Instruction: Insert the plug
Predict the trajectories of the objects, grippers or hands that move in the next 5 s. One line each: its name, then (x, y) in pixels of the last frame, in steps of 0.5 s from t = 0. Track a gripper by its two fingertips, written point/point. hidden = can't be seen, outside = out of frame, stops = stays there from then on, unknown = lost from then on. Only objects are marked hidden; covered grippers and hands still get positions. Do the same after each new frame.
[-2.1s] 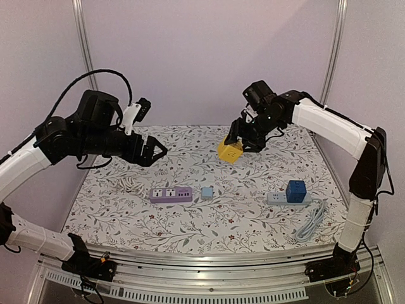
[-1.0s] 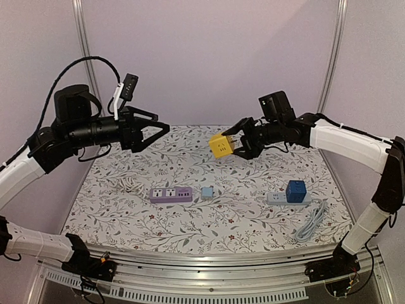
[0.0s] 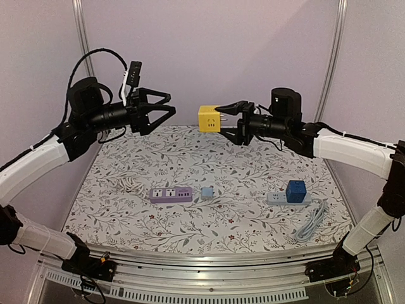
yellow cube socket: (209, 118) (202, 116) (195, 113) (193, 111) (191, 112) (183, 118) (181, 118) (186, 117) (192, 117) (194, 114) (193, 112)
robot's left gripper: (169, 97)/(174, 110) (182, 102)/(182, 117) (186, 104)/(187, 119) (190, 108)/(189, 121) (193, 108)/(192, 120) (182, 115)/(182, 126) (170, 124)/(177, 122) (180, 127)/(184, 114) (190, 126)/(192, 112) (195, 121)/(194, 107) (194, 118)/(193, 103)
robot's right gripper: (216, 110)/(217, 129) (209, 108)/(209, 128) (202, 104)/(202, 125) (200, 103)/(200, 125) (200, 102)/(200, 124) (204, 107)/(209, 140) (225, 111)/(239, 134) (204, 103)/(214, 123) (195, 98)/(201, 123) (192, 101)/(196, 123) (194, 101)/(196, 118)

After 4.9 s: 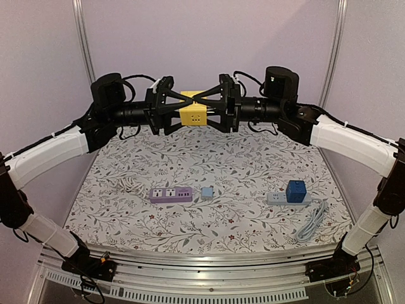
yellow cube socket: (193, 109) (195, 120) (204, 131) (205, 138) (204, 138) (202, 136) (202, 134) (202, 135) (196, 139) (193, 155) (195, 172)
robot's left gripper: (194, 118)/(193, 102) (191, 126)/(191, 106) (158, 133)/(169, 134) (179, 129)/(180, 149) (195, 131)/(193, 150) (199, 130)/(197, 145) (199, 128)/(198, 141) (199, 130)/(198, 141) (191, 136)/(193, 144) (185, 156)/(193, 156) (188, 173)/(201, 168)
robot's right gripper: (194, 101)/(196, 117) (193, 111)/(197, 128) (205, 121)/(210, 140) (206, 128)/(210, 150) (203, 126)/(206, 148) (202, 125)/(205, 148) (201, 123)/(204, 146) (201, 121)/(204, 147) (217, 120)/(226, 150) (279, 149)/(304, 161) (294, 175)/(320, 175)

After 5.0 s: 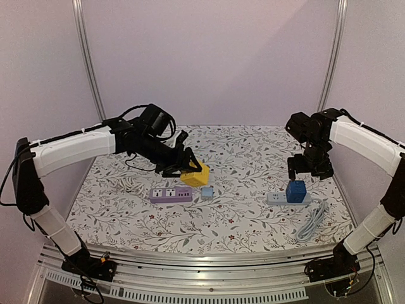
yellow cube socket: (195, 174) (192, 175) (190, 177) (187, 178) (188, 172) (191, 176) (196, 182) (201, 190) (204, 197) stops
dark blue cube socket: (296, 191) (296, 191) (296, 191) (279, 191) (239, 200) (232, 201) stops
light blue power strip: (289, 199) (289, 199) (289, 199) (272, 198) (231, 206) (227, 207) stops
bundled light blue cord: (311, 222) (311, 222) (311, 222) (310, 225) (289, 229) (285, 230) stops
robot's left gripper: (187, 175)/(201, 170) (184, 176)/(198, 170) (182, 178)/(197, 172) (180, 179)/(195, 173) (180, 173)/(195, 165) (181, 178)/(198, 171) (187, 180)/(204, 175) (194, 188)/(212, 186) (196, 197)/(214, 195) stops
robot's right gripper: (294, 179)/(320, 178) (290, 193)/(313, 191) (290, 194)/(305, 192) (273, 192)/(289, 191) (231, 199)/(248, 200) (220, 199)/(241, 203) (214, 186)/(238, 190) (251, 174)/(278, 177) (271, 179)/(299, 184) (276, 179)/(304, 185) (278, 179)/(305, 184)

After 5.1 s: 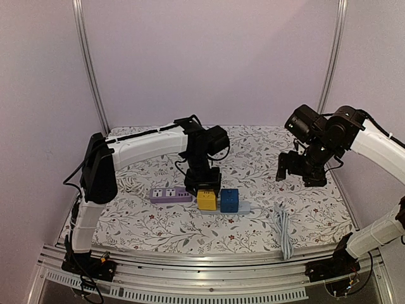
robot's left gripper: (199, 197)/(217, 197) (199, 197)/(217, 196) (198, 196)/(216, 195) (199, 198)/(216, 196) (199, 197)/(217, 197) (200, 197)/(217, 198) (200, 199)/(217, 199) (200, 201)/(217, 201) (199, 201)/(216, 202) (200, 201)/(217, 202) (195, 207)/(218, 208)
robot's right gripper: (277, 179)/(305, 184) (277, 179)/(305, 185) (277, 180)/(305, 185) (278, 182)/(306, 187) (281, 186)/(308, 191) (281, 186)/(308, 191) (280, 188)/(307, 192) (273, 186)/(301, 190) (261, 179)/(289, 182) (260, 181)/(288, 182) (259, 177)/(286, 178)

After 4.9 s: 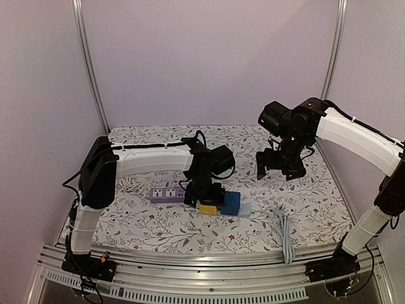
yellow cube socket: (208, 204) (206, 203) (207, 203) (207, 203) (207, 203) (226, 202) (248, 201) stops
dark blue cube socket: (230, 203) (228, 203) (228, 203) (228, 203) (228, 204) (246, 203) (268, 201) stops
light blue power strip: (226, 210) (224, 210) (224, 210) (224, 210) (224, 210) (241, 210) (262, 209) stops
bundled light blue cord: (284, 234) (284, 234) (284, 234) (284, 234) (284, 234) (291, 234) (299, 235) stops
robot's left gripper: (196, 207)/(218, 209) (194, 202)/(216, 204) (192, 190)/(215, 190) (179, 191)/(196, 190) (197, 202)/(206, 200) (215, 201)/(224, 199) (238, 203)/(248, 202) (209, 187)/(228, 189) (194, 185)/(211, 187) (197, 188)/(211, 189) (198, 192)/(211, 193)
robot's right gripper: (259, 178)/(286, 179) (259, 177)/(286, 178) (258, 179)/(286, 180) (259, 189)/(287, 189) (268, 191)/(295, 192) (277, 193)/(304, 194) (282, 189)/(309, 190) (284, 190)/(311, 192) (283, 191)/(310, 193) stops

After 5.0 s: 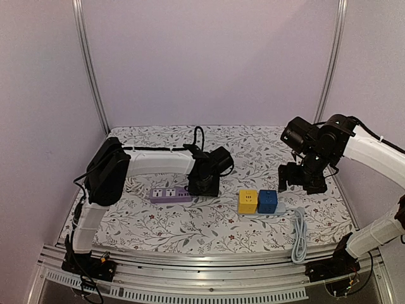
small light blue plug: (207, 193) hidden hidden hidden (225, 170) (236, 164) (242, 166) (240, 169) (241, 170) stops
robot's left gripper: (198, 192)/(211, 193) (199, 194)/(211, 195) (200, 195)/(211, 197) (201, 190)/(211, 194) (218, 173)/(227, 177) (236, 160)/(242, 168) (242, 162)/(243, 174) (240, 167)/(240, 179) (240, 167)/(240, 178) stops
robot's right gripper: (280, 190)/(307, 192) (280, 190)/(307, 192) (280, 190)/(307, 192) (282, 185)/(310, 189) (279, 184)/(306, 189) (263, 172)/(288, 184) (246, 160)/(265, 180) (241, 157)/(256, 174) (235, 166)/(246, 177) (236, 170)/(244, 177) (237, 171)/(244, 177)

